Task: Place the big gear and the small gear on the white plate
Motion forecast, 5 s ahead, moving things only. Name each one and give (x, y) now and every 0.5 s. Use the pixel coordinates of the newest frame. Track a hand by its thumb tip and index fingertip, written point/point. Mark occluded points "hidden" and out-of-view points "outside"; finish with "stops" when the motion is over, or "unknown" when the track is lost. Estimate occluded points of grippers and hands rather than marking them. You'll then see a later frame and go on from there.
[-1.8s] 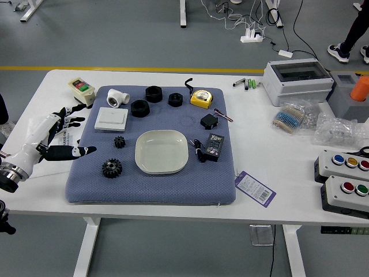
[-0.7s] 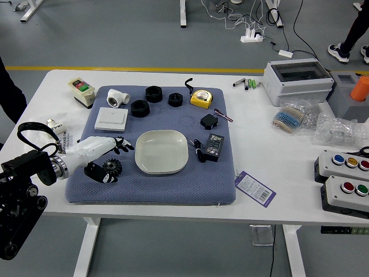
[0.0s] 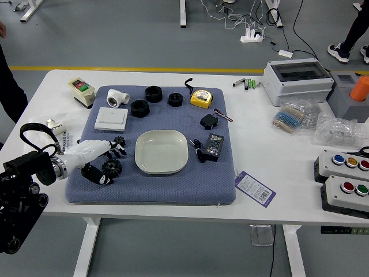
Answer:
big black gear: (112, 168) (111, 168) (116, 162) (139, 151) (157, 143) (167, 145) (172, 148) stops
white and black robot hand: (112, 182)/(126, 154) (112, 181)/(121, 159) (116, 175)/(125, 155) (138, 163)/(148, 144) (155, 155)/(165, 136) (160, 154)/(171, 125) (143, 150)/(156, 115) (124, 148)/(136, 124) (120, 150)/(130, 134) (119, 152)/(128, 139) (118, 151)/(124, 142)
human hand: (2, 35)/(5, 37) (2, 36)/(5, 38) (1, 36)/(4, 38) (1, 36)/(4, 38) (1, 36)/(4, 38) (1, 36)/(3, 38) (1, 36)/(3, 38) (1, 36)/(3, 38) (6, 44)/(9, 42) (35, 51)/(51, 48) (77, 97)/(106, 95)

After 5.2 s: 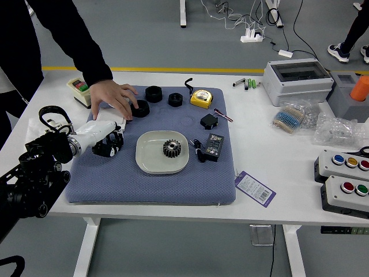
small black gear: (115, 143) (114, 137) (140, 130) (151, 145) (156, 150) stops
white and black robot hand: (117, 151)/(122, 143) (116, 145)/(121, 137) (141, 138)/(149, 129) (151, 153)/(158, 145) (162, 167)/(166, 144) (165, 159)/(167, 130) (150, 132)/(146, 104) (109, 115)/(105, 97) (64, 99)/(81, 97) (54, 98)/(78, 99) (54, 103)/(79, 105)
human hand: (95, 119)/(127, 118) (86, 108)/(126, 104) (63, 64)/(67, 61) outside outside outside outside outside outside outside outside

